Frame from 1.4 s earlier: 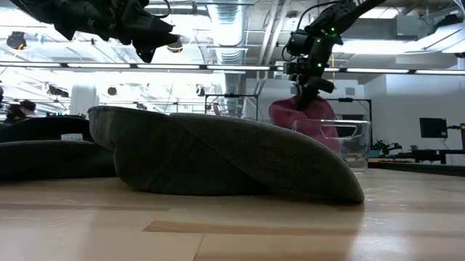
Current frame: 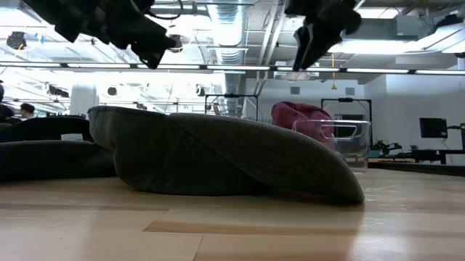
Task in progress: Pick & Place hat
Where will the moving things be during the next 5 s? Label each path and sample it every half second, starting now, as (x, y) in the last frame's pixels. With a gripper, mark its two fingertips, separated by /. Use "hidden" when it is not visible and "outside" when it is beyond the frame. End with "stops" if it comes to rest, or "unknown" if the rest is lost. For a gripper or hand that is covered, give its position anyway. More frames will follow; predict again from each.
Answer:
maroon baseball cap: hidden hidden hidden hidden hidden (219, 23) (170, 13) hidden hidden hidden hidden
robot's left gripper: (174, 44)/(165, 34) (150, 18)/(137, 6) (146, 14)/(132, 2) (146, 14)/(132, 1) (153, 18)/(140, 6) (167, 31)/(158, 24) outside outside outside outside outside
robot's right gripper: (301, 71)/(294, 72) (303, 90)/(295, 87) (302, 147)/(291, 135) (287, 155)/(286, 153) (277, 38)/(277, 38) outside outside outside outside outside outside

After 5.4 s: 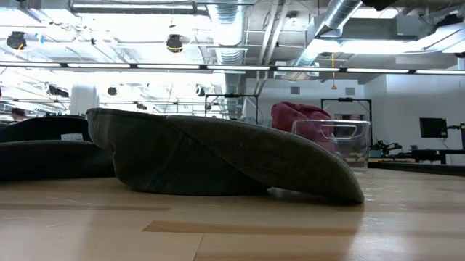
maroon baseball cap: hidden (158, 1) (223, 10) (281, 15) hidden hidden hidden hidden hidden hidden hidden
robot's left gripper: outside outside outside outside outside outside (202, 14)/(203, 9) (196, 13)/(196, 13) outside outside outside

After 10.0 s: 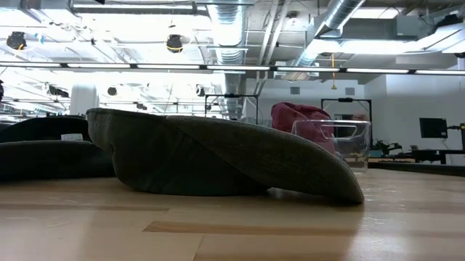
maroon baseball cap: hidden hidden hidden hidden (110, 12) (181, 24) (231, 35) (233, 41) (232, 43) stops

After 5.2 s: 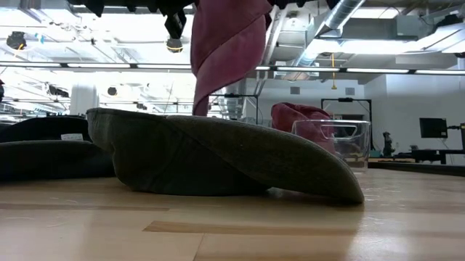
maroon baseball cap: (229, 43) (227, 42) (223, 44) (222, 45) (239, 59) (273, 57) (292, 74) (294, 89) (297, 90) (306, 101) (308, 96)
robot's right gripper: outside outside outside outside outside outside (279, 26)/(279, 26) (295, 59)/(295, 59) (296, 55)/(296, 55) (311, 62)/(311, 62) (298, 53)/(298, 53)

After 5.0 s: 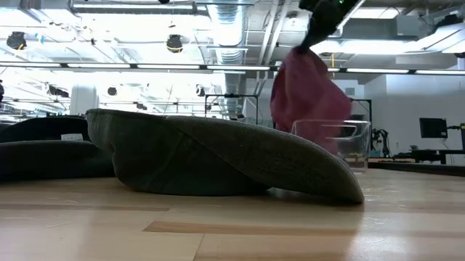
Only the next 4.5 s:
maroon baseball cap: (308, 96) (312, 110) (314, 123) (312, 129) stops
robot's right gripper: (298, 53)/(298, 53) (306, 90)/(306, 90) (327, 101)/(327, 101) (332, 117)/(332, 117) (330, 114)/(330, 114) (330, 113)/(332, 110) (332, 75)/(337, 75) (335, 53)/(334, 59) (335, 58)/(331, 66) (324, 61)/(317, 67)

